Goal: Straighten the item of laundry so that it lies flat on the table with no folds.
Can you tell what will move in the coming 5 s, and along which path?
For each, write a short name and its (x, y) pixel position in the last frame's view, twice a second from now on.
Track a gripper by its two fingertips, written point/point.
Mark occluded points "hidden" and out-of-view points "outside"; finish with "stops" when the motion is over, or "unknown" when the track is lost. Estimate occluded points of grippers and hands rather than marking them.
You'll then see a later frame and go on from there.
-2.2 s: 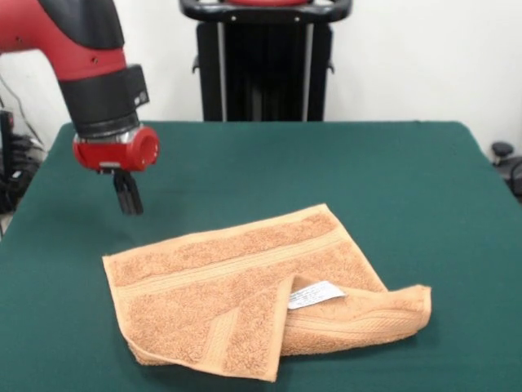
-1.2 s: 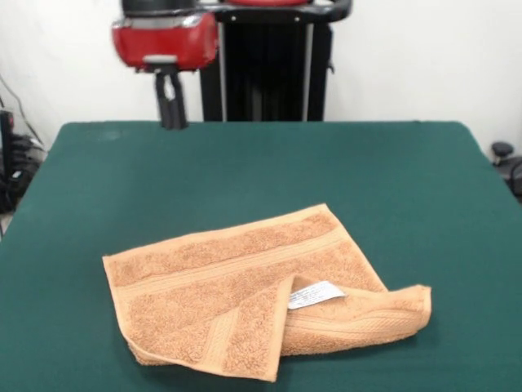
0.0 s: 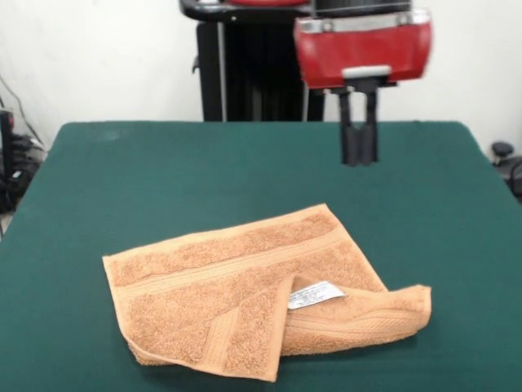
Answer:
gripper: (365, 162)/(365, 162) (411, 195)/(411, 195) (343, 259)/(343, 259) (289, 300)/(289, 300) (255, 320)/(255, 320) (245, 329)/(245, 329) (238, 337)/(238, 337) (239, 343)/(239, 343) (260, 347)/(260, 347) (285, 348)/(285, 348) (287, 353)/(286, 353)

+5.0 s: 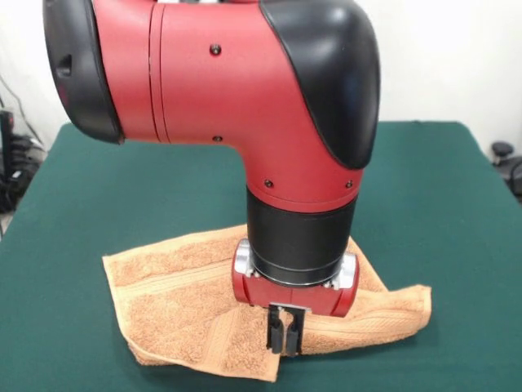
orange towel: (258, 295) (258, 295) (258, 295) (258, 295) (258, 296) (257, 297) (257, 298) (257, 299) (259, 306) (266, 319) (268, 323)
gripper: (287, 353)/(286, 353) (304, 362)/(262, 354) (300, 369)/(258, 361) (290, 372)/(248, 364) (285, 378)/(245, 369) (275, 380)/(237, 371) (254, 379)/(254, 379) (253, 379)/(253, 379) outside outside outside

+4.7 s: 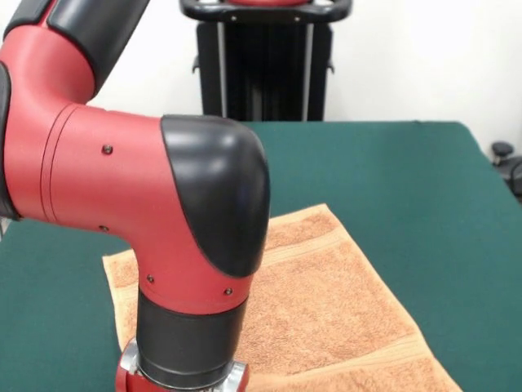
gripper: outside outside outside outside outside outside outside/(140, 389) (210, 390)/(164, 381) outside/(154, 387) outside outside

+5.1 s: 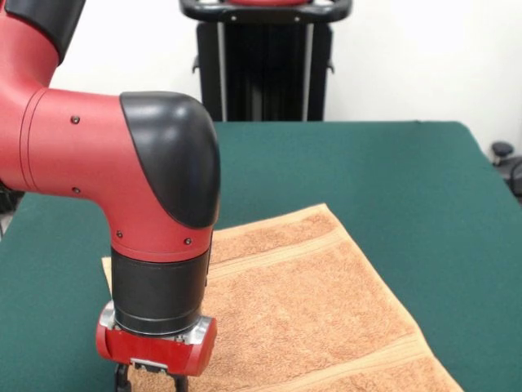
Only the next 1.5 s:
gripper: outside outside (156, 367)/(113, 358) (155, 321)/(102, 311)

